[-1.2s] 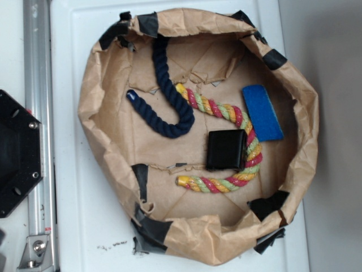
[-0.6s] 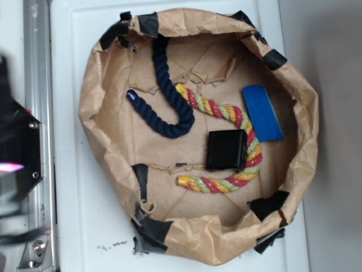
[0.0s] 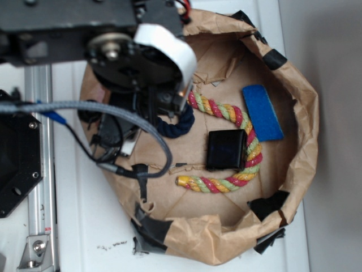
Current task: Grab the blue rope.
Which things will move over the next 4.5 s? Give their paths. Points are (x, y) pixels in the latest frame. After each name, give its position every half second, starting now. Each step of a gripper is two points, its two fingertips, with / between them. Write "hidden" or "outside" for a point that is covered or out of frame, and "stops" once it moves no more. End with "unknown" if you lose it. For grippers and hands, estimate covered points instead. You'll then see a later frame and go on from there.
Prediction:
dark blue rope: (165, 97) (165, 97) (165, 97) (165, 97) (167, 96) (168, 95) (170, 94) (180, 100) (190, 106) (199, 112)
robot gripper: (134, 129)/(179, 102) (144, 106)/(188, 84) (143, 100)/(185, 81) (143, 94)/(182, 77) (151, 88)/(182, 74) (159, 82)/(182, 70) (166, 76)/(182, 67) (174, 88)/(187, 77) (182, 101)/(193, 87) (190, 113)/(198, 98)

